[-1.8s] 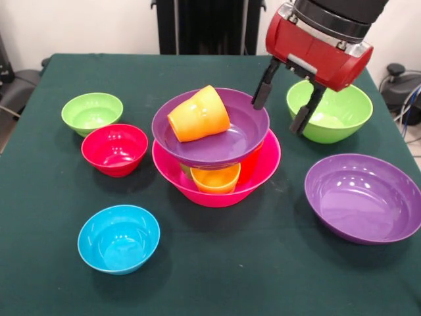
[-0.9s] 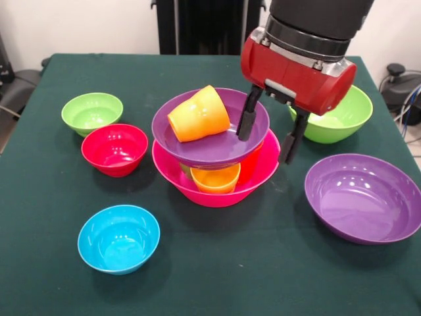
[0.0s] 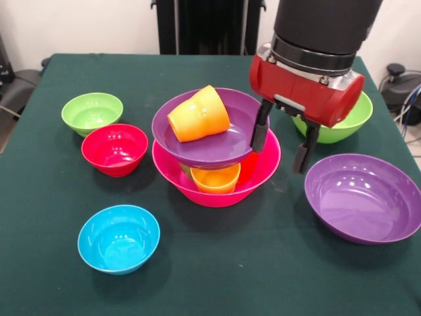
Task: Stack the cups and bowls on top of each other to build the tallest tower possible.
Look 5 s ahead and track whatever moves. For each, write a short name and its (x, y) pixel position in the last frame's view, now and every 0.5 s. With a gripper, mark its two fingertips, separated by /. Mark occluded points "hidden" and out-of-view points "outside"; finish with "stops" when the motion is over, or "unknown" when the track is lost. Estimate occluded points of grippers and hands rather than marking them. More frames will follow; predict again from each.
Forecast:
gripper: (295, 180)/(263, 162) (268, 166)/(240, 148) (254, 142)/(226, 124) (253, 118)/(223, 101) (238, 98)/(207, 82) (230, 97)/(199, 82) (221, 98)/(191, 83) (218, 101)/(189, 87) (238, 111)/(211, 99) (240, 112)/(213, 100) (225, 109)/(199, 97)

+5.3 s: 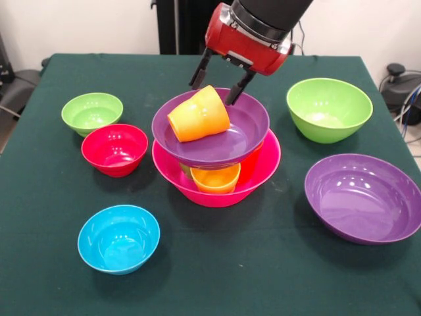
orange plastic cup: (200, 115) (200, 115) (200, 115) (200, 115) (200, 115) (200, 115) (203, 114) (208, 112) stops
shallow purple bowl: (210, 128) (210, 128) (210, 128) (210, 128) (210, 128) (210, 128) (212, 126) (214, 122) stops
gripper: (225, 110)/(199, 98) (222, 115)/(196, 103) (212, 115)/(187, 103) (211, 116)/(186, 104) (207, 119)/(182, 107) (215, 122)/(189, 111) (228, 120)/(203, 110) (234, 115)/(210, 106) (236, 114)/(211, 104) (238, 108)/(213, 99) (244, 106)/(220, 97)

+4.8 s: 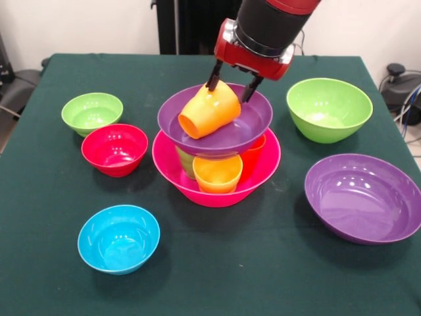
orange plastic cup: (210, 110) (206, 110) (206, 110) (204, 110) (199, 109) stops
gripper: (241, 106)/(217, 97) (243, 106)/(218, 98) (236, 101)/(211, 92) (224, 94)/(199, 84) (217, 93)/(192, 83) (217, 94)/(192, 84) (224, 97)/(199, 87) (229, 98)/(204, 89) (229, 98)/(204, 89) (221, 97)/(197, 88) (215, 103)/(191, 94)

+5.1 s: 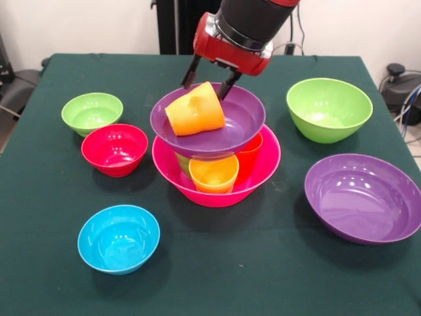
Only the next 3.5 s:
orange plastic cup: (197, 111) (196, 111) (202, 110) (218, 104) (214, 99) (212, 96) (240, 114) (261, 115)
shallow purple bowl: (208, 121) (208, 121) (214, 118) (227, 108) (218, 109) (216, 110) (216, 116) (218, 123)
gripper: (215, 104)/(191, 95) (216, 110)/(192, 101) (217, 116)/(193, 107) (196, 112)/(196, 112) (193, 101)/(193, 101) (193, 103)/(193, 103) (221, 122)/(221, 122) (235, 124)/(235, 124)

